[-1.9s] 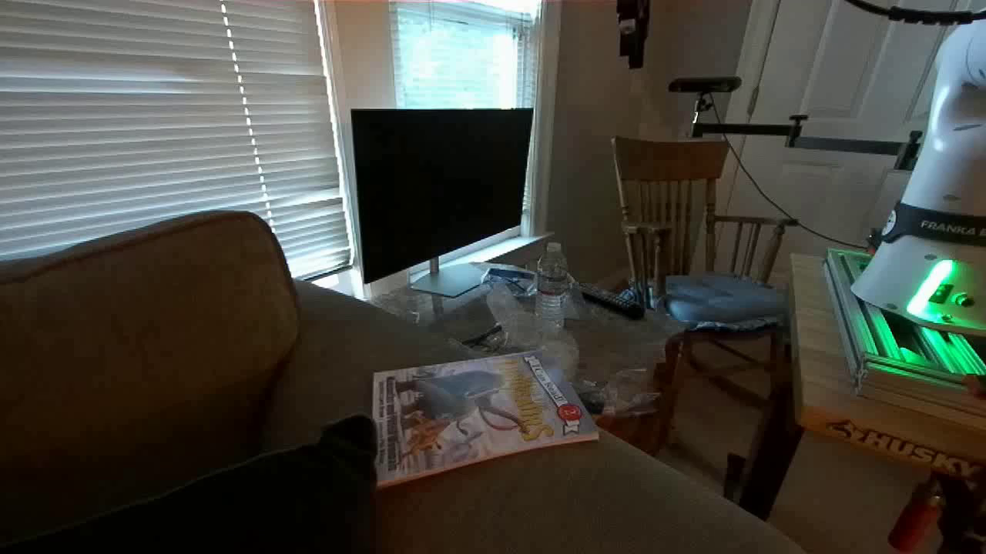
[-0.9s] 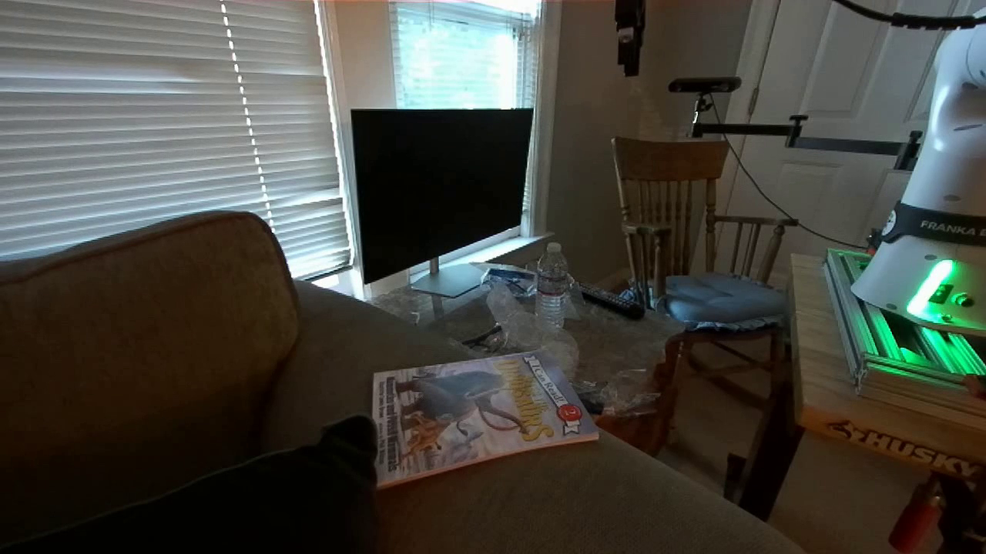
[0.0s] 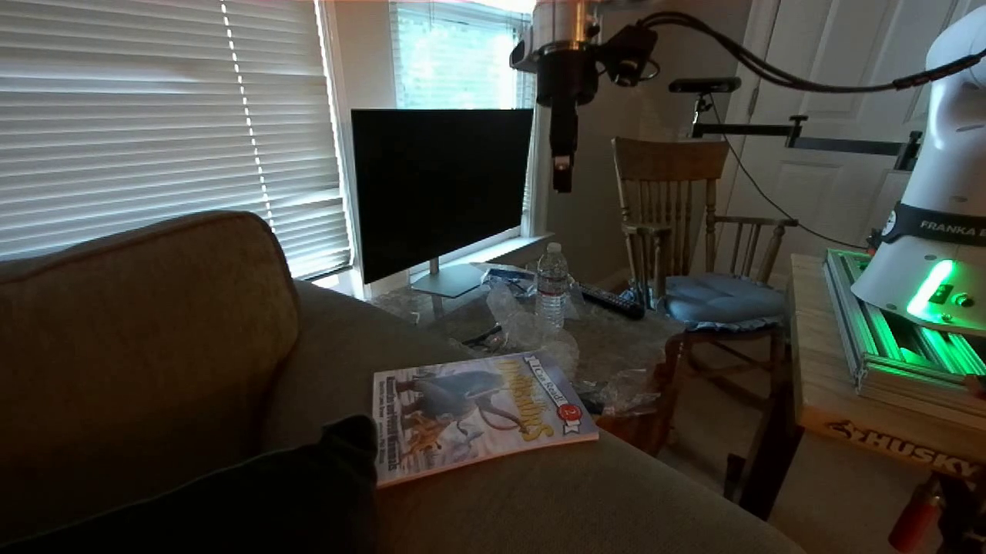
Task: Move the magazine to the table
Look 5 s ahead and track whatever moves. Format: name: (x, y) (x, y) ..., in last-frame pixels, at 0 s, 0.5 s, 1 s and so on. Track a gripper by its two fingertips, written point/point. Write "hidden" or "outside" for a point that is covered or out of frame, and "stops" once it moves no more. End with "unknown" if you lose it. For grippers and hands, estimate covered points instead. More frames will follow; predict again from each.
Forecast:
gripper: (564, 190)/(562, 188) (556, 241)/(556, 244) (552, 241)/(552, 244) (552, 259)/(557, 261) (543, 295)/(558, 290) (541, 304)/(558, 289) (539, 323)/(554, 309) (518, 336)/(528, 327) (523, 353)/(533, 346) (529, 365)/(538, 359) (533, 369)/(536, 367)

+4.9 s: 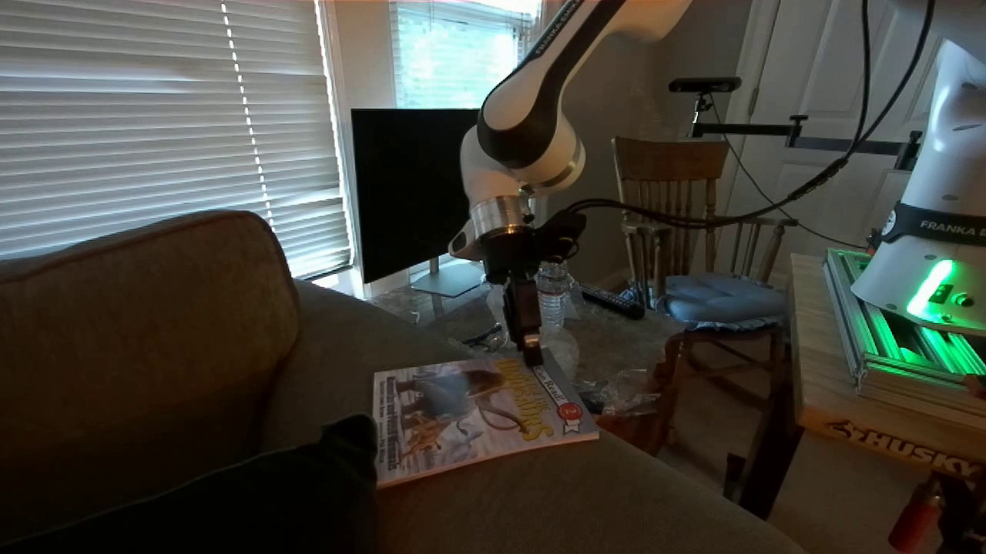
illustrated magazine: (473, 412) (473, 411) (494, 381) (516, 357) (539, 346) (561, 336) (581, 333) (583, 342) (569, 350) (558, 357) (555, 360)
gripper: (532, 368)/(537, 366) (534, 366)/(535, 366) (546, 344)/(546, 343) (560, 306)/(560, 305) (571, 287)/(571, 287) (586, 278)/(587, 278) (600, 279)/(601, 278) (603, 286)/(604, 286) (587, 300)/(588, 300) (569, 313)/(570, 313) (561, 319)/(563, 319)

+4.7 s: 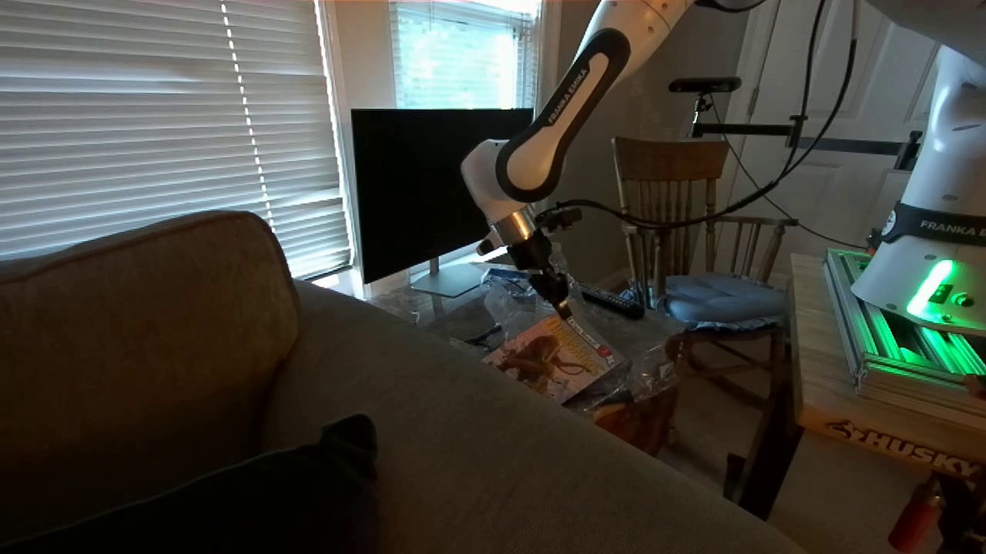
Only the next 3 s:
gripper: (566, 316)/(567, 316) (555, 319)/(561, 322) (536, 314)/(552, 323) (538, 291)/(561, 300) (546, 258)/(560, 268) (548, 215)/(546, 224) (557, 177)/(548, 184)

